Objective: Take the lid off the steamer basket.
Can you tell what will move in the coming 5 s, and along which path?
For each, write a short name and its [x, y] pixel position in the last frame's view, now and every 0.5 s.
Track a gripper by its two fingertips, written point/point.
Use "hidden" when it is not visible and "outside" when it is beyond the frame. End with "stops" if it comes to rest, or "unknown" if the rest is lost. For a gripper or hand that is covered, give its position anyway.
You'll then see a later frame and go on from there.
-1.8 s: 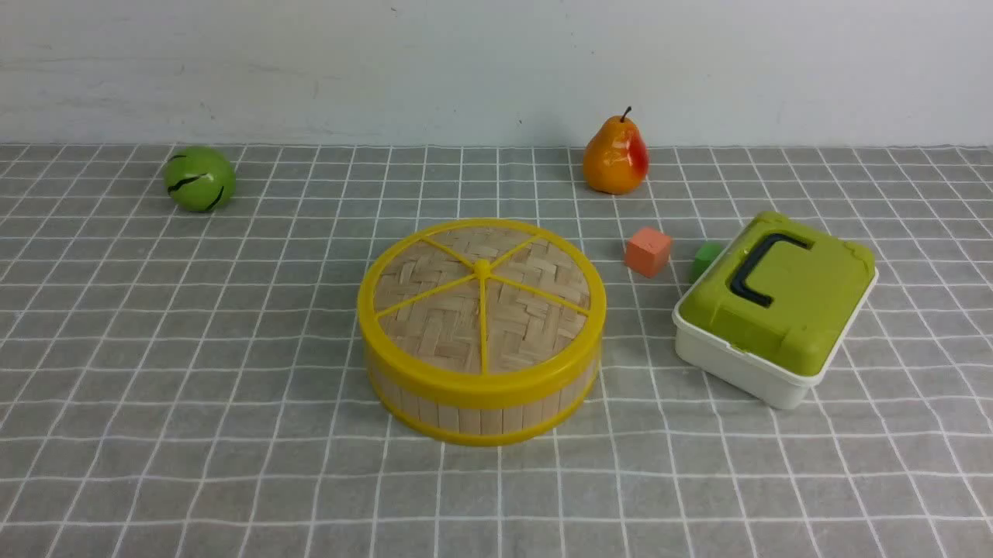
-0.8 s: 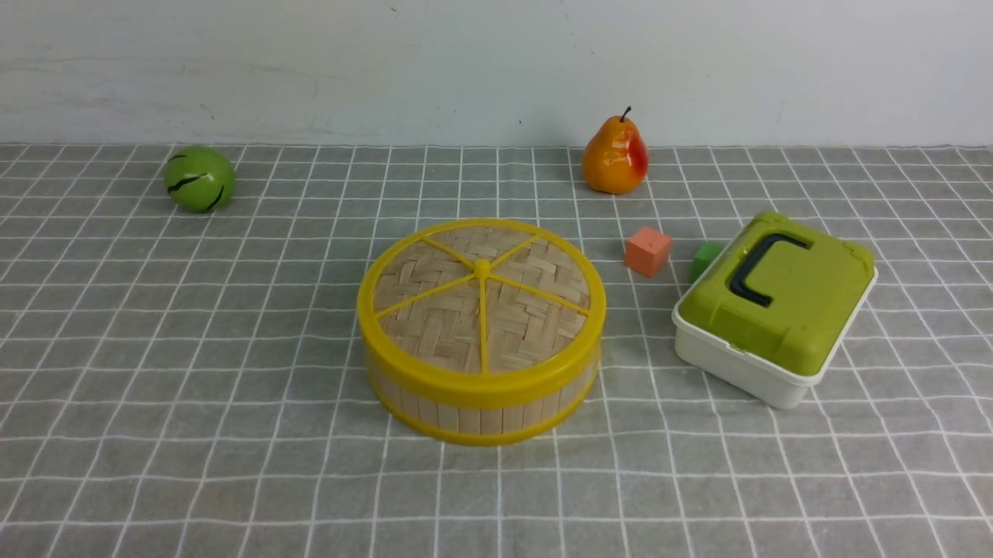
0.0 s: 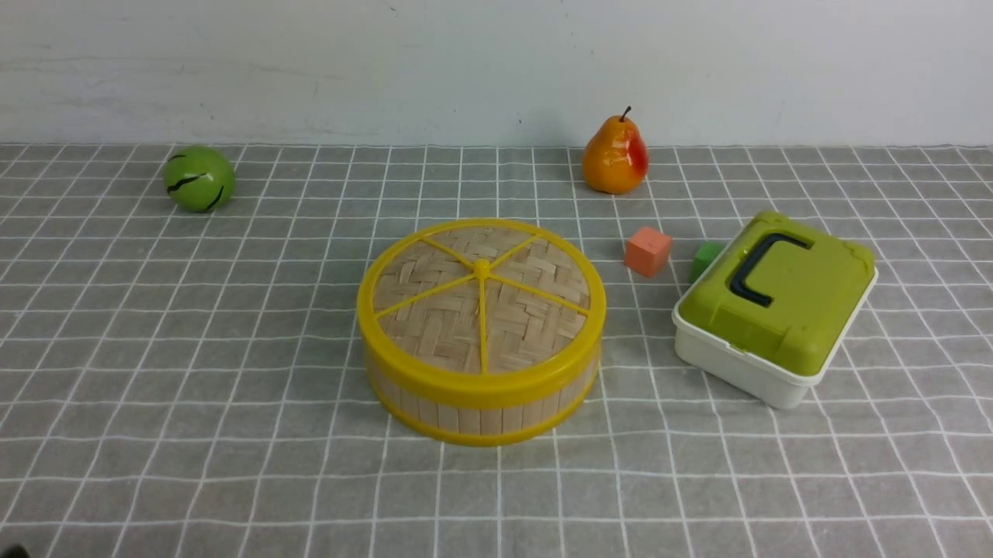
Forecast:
yellow-rimmed woven steamer lid: [482, 308] [482, 308] [482, 308] [482, 308] [482, 308] [482, 308] [482, 308] [482, 308] [482, 308] [482, 308] [472, 188]
robot's left gripper: outside outside outside [55, 289]/[91, 272] [389, 257]/[404, 258] [462, 245]/[510, 266] [474, 256]/[511, 274] [456, 243]/[493, 255] [464, 251]/[501, 263] [468, 270]/[494, 278] [481, 242]/[495, 245]

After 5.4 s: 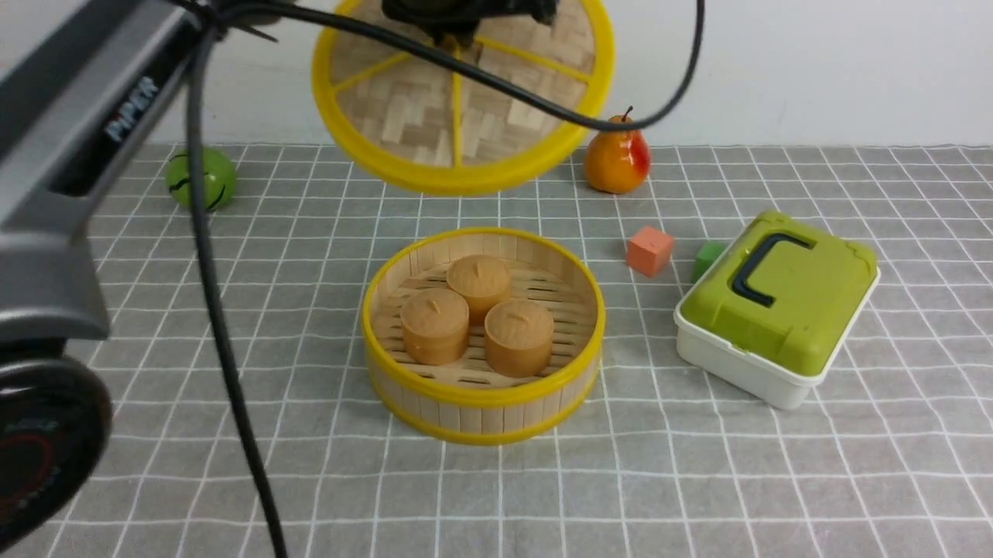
yellow-rimmed woven steamer lid: [462, 68] [93, 78] [189, 340] [217, 372] stops
robot's left gripper: [439, 23]/[457, 27] [73, 34]/[94, 35] [184, 323]/[199, 321] [197, 332]/[236, 325] [106, 115]/[106, 115] [13, 419]/[13, 419] outside outside outside stops

